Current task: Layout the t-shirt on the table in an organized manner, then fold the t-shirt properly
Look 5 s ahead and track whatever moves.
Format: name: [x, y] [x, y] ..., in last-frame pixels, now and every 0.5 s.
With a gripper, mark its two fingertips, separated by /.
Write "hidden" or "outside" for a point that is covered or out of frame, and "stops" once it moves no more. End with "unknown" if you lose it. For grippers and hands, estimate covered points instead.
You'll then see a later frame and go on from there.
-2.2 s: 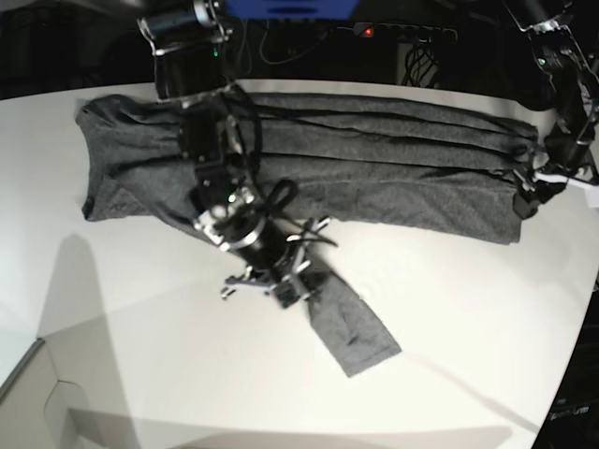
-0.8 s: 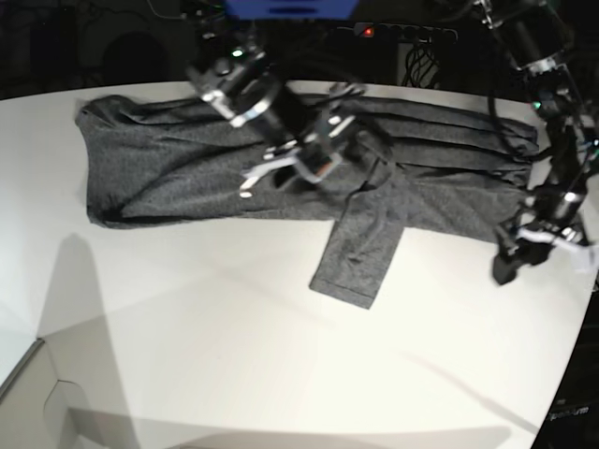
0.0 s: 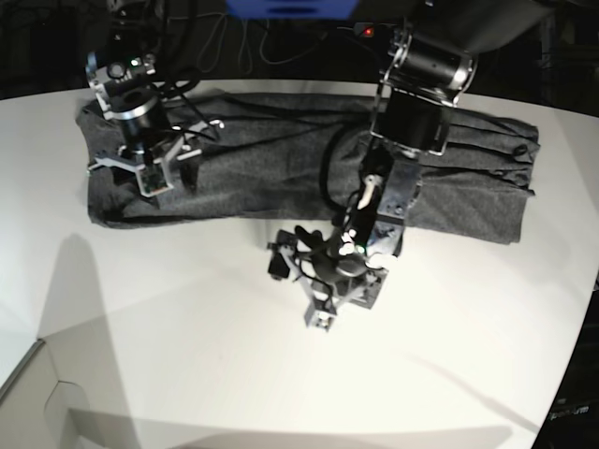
robot's left gripper: [321, 285]/[279, 270] [330, 280]/[289, 264] [333, 280]/[332, 280] [409, 298]/[407, 298] [518, 246]/[517, 247] [526, 201]/[525, 202] [540, 186]/[519, 198] [544, 184]/[526, 199] [532, 180]/[512, 193] [528, 184]/[508, 197] [515, 188]/[498, 199]
robot's right gripper: [192, 194]/[161, 204] [187, 193]/[156, 203] [187, 193]/[156, 203] [187, 195]/[156, 204] [188, 196]/[158, 205] [189, 194]/[159, 203] [188, 194]/[157, 204] [191, 194]/[161, 203] [191, 194]/[161, 203] [191, 194]/[161, 203] [158, 198]/[122, 204]

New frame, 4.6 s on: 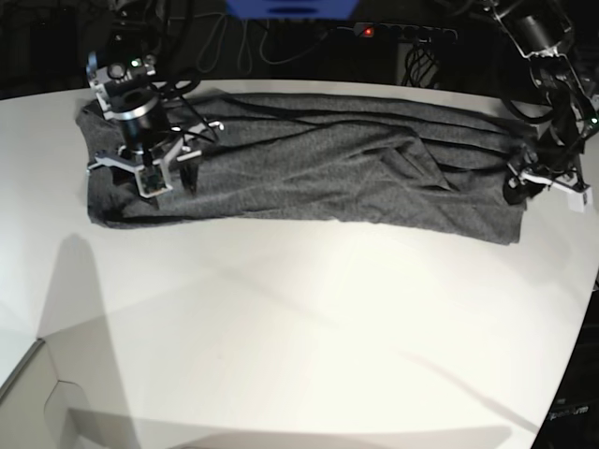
dark grey t-shirt: [299, 164] [299, 164] [299, 164] [317, 160] [325, 161] [302, 160] [284, 160] [277, 159] [272, 159] stops
robot's left gripper: [525, 185]/[505, 196] [514, 189]/[497, 201] [496, 195]/[494, 197] [527, 191]/[525, 193] [542, 211]/[539, 212] [469, 199]/[465, 199] [385, 206]/[380, 204] [321, 192]/[316, 190] [288, 193]/[283, 190] [292, 190]/[280, 184] [380, 225]/[347, 220]
robot's right gripper: [191, 194]/[161, 203] [155, 197]/[119, 203] [156, 192]/[120, 198] [156, 192]/[120, 198] [182, 161]/[148, 168] [183, 163]/[148, 170] [182, 163]/[148, 171] [183, 164]/[148, 171] [181, 169]/[146, 176] stops

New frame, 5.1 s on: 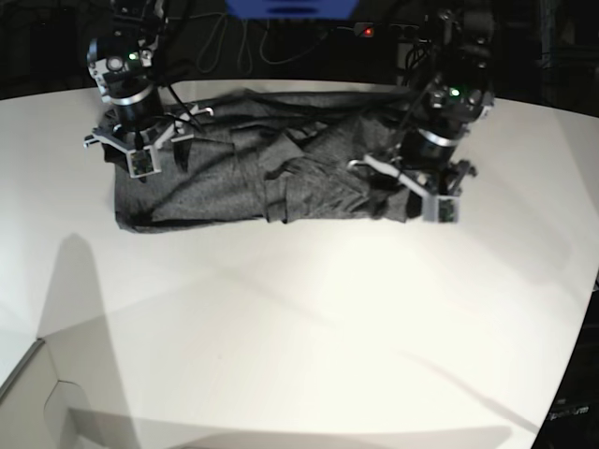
dark grey t-shirt: [269, 159] [269, 159] [269, 159] [269, 159] [269, 158] [269, 157] [270, 156] [272, 156] [279, 157] [300, 156] [328, 153]
robot's left gripper: [404, 209]/[373, 207] [346, 166]/[318, 158] [283, 123]/[261, 99] [390, 189]/[361, 181] [317, 143]/[293, 127] [306, 144]/[282, 123] [412, 199]/[387, 193] [444, 205]/[419, 202] [477, 188]/[453, 189] [477, 175]/[453, 176] [482, 167]/[458, 167]
robot's right gripper: [182, 168]/[148, 176] [182, 168]/[148, 176] [171, 166]/[137, 173] [172, 165]/[138, 171] [169, 165]/[135, 171] [129, 169]/[95, 170] [139, 165]/[102, 163] [172, 166]/[138, 167] [149, 179]/[147, 179] [205, 181]/[202, 182] [347, 194]/[345, 196]

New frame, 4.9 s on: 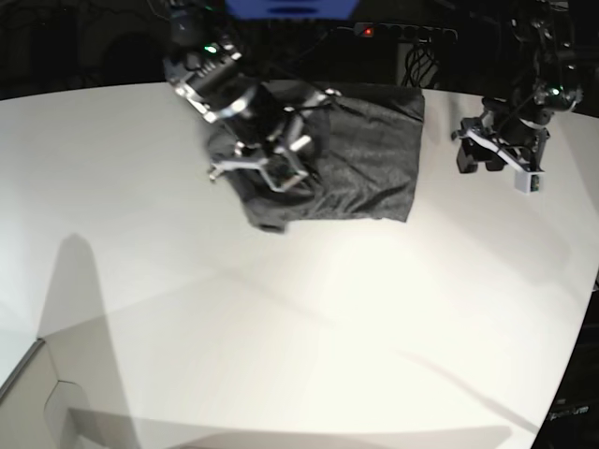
dark grey t-shirt: [324, 152] [345, 153] [362, 154] [373, 154] stops
robot's left gripper: [483, 169]/[459, 169] [481, 155]/[457, 155] [456, 151]/[432, 150] [457, 150]/[433, 149] [494, 145]/[470, 146] [520, 151]/[496, 154] [555, 154]/[533, 159] [559, 168]/[537, 174] [559, 166]/[536, 172] [574, 160]/[553, 168] [587, 165]/[566, 174]
robot's right gripper: [316, 182]/[313, 184] [404, 160]/[402, 162] [430, 177]/[428, 180] [456, 155]/[455, 158] [457, 159]/[456, 162] [453, 153]/[449, 161] [421, 201]/[393, 231] [376, 145]/[346, 170] [379, 137]/[378, 138] [438, 83]/[437, 85] [446, 65]/[438, 93]

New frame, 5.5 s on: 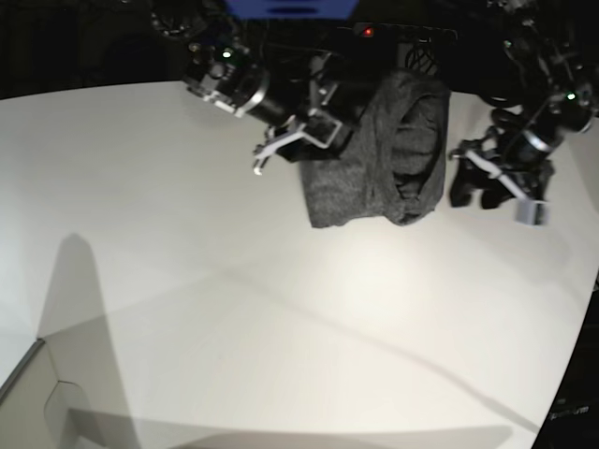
dark grey t-shirt: [374, 152] [370, 153] [367, 153] [364, 153] [363, 153] [362, 153] [362, 153] [366, 156] stops
robot's left gripper: [475, 204]/[448, 200] [453, 193]/[427, 188] [524, 202]/[500, 202] [486, 202]/[460, 201] [449, 187]/[423, 184] [455, 194]/[431, 193] [442, 208]/[434, 209] [448, 218]/[447, 218] [451, 221]/[450, 221] [482, 208]/[454, 209] [465, 173]/[440, 180]
robot's right gripper: [354, 126]/[337, 151] [318, 133]/[299, 156] [361, 135]/[339, 162] [292, 169]/[268, 190] [269, 170]/[243, 189] [268, 163]/[243, 181] [268, 162]/[243, 181] [268, 163]/[243, 182] [268, 164]/[243, 183] [267, 166]/[242, 185] [260, 169]/[234, 187]

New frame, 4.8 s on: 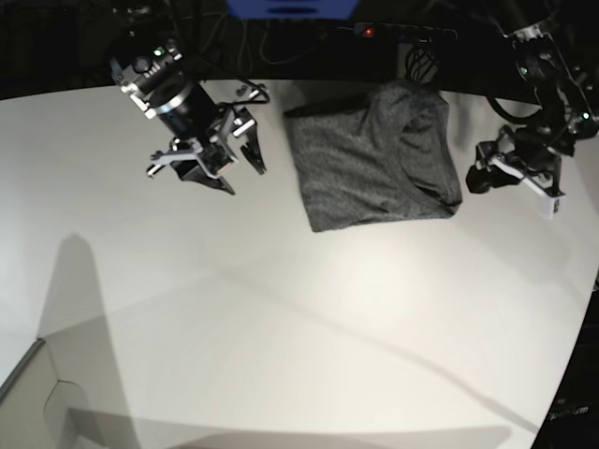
dark grey t-shirt: [371, 158] [369, 158] [367, 159] [365, 159] [328, 178] [297, 186] [272, 187] [247, 189] [245, 189] [250, 188] [252, 188]
robot's left gripper: [498, 181]/[470, 186] [458, 168]/[433, 175] [436, 156]/[409, 160] [414, 157]/[408, 159] [376, 202]/[371, 200] [281, 225]/[279, 219] [225, 209]/[225, 202] [244, 233]/[243, 226] [259, 272]/[256, 239] [378, 368]/[356, 339] [548, 191]/[546, 190]
robot's right gripper: [260, 169]/[234, 187] [260, 169]/[234, 188] [259, 169]/[233, 188] [237, 176]/[211, 193] [147, 190]/[120, 200] [90, 182]/[62, 186] [78, 172]/[51, 175] [82, 170]/[55, 173] [82, 169]/[55, 172] [90, 167]/[64, 169] [153, 163]/[135, 167]

